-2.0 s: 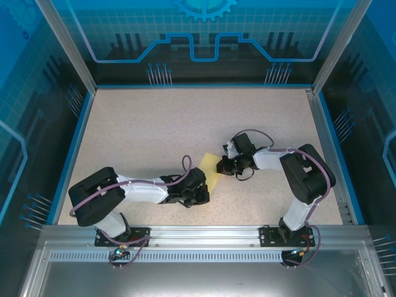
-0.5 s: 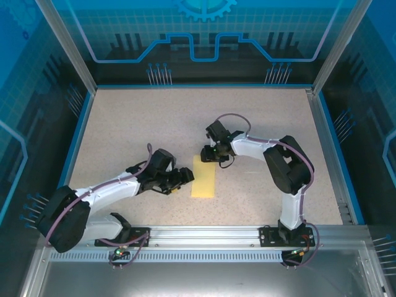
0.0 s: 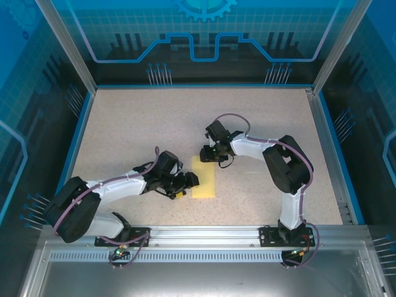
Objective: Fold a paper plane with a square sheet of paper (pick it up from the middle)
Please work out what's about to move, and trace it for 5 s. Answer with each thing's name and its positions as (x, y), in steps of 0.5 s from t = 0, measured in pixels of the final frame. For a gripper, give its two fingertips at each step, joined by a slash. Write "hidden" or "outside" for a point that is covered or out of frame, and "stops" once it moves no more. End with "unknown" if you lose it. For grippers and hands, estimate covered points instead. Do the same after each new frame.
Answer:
robot's left gripper: (185, 193)/(198, 186) (191, 196)/(204, 189) (194, 193)/(206, 187) (198, 187)/(208, 182) (202, 183)/(208, 180) (203, 181)/(205, 180) (203, 181)/(204, 180) (203, 181)/(204, 181) (203, 181)/(203, 181) (203, 181)/(203, 181) (204, 178)/(205, 178)
robot's right gripper: (203, 159)/(210, 159) (203, 159)/(210, 159) (204, 159)/(210, 159) (204, 159)/(210, 159) (204, 160)/(210, 161) (211, 169)/(216, 169) (209, 177)/(213, 178) (209, 179)/(211, 180) (206, 177)/(209, 178) (207, 178)/(207, 178) (211, 178)/(211, 178)

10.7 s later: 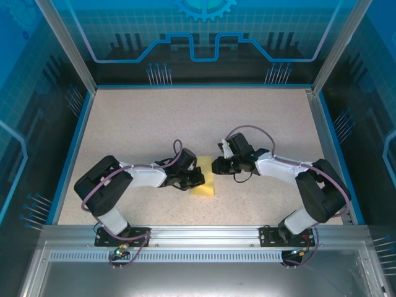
robot's right gripper: (213, 170)/(215, 170) (211, 189)/(212, 189) (211, 192)/(212, 192) (213, 194)/(214, 194) (210, 193)/(211, 193) (212, 194)/(213, 194) (211, 193)/(212, 193) (210, 193)/(212, 193) (210, 194)/(212, 194) (211, 195)/(213, 195) (213, 196)/(214, 196)

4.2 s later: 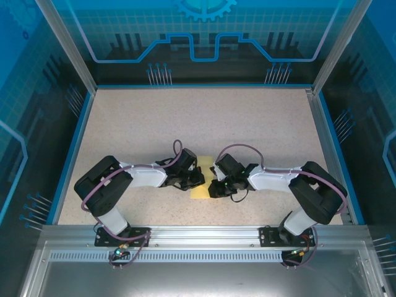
robot's left gripper: (203, 183)/(203, 182) (203, 183)/(203, 182) (203, 183)/(203, 182) (202, 183)/(203, 182) (202, 183)/(203, 182) (200, 181)/(201, 181) (196, 177)/(197, 177) (194, 176)/(195, 176) (187, 173)/(188, 172) (194, 171)/(195, 171) (199, 178)/(199, 178)

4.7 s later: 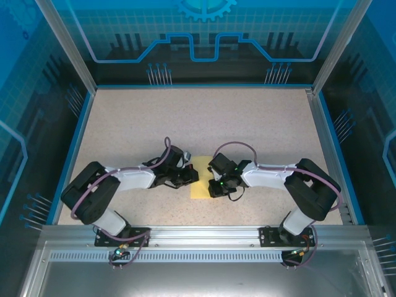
robot's right gripper: (213, 194)/(214, 194) (213, 194)/(214, 194) (212, 188)/(213, 188) (203, 185)/(203, 185) (200, 185)/(201, 185) (205, 188)/(205, 188) (210, 193)/(211, 193) (218, 196)/(219, 196) (207, 188)/(208, 187) (213, 196)/(213, 196) (209, 186)/(209, 186)

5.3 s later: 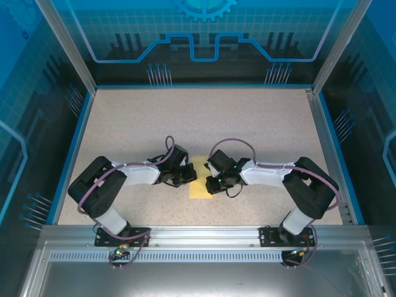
robot's left gripper: (195, 178)/(195, 178) (200, 179)/(201, 178) (203, 184)/(203, 184) (203, 185)/(203, 185) (201, 184)/(202, 184) (197, 180)/(198, 179) (192, 176)/(193, 176) (185, 169)/(188, 167) (187, 178)/(194, 174) (191, 182)/(198, 178) (193, 182)/(200, 177)
robot's right gripper: (209, 189)/(209, 189) (210, 190)/(210, 190) (209, 188)/(209, 188) (208, 190)/(209, 190) (209, 192)/(209, 192) (209, 192)/(209, 192) (209, 192)/(209, 192) (209, 186)/(212, 185) (207, 181)/(210, 180) (207, 176)/(211, 176) (209, 177)/(212, 177)

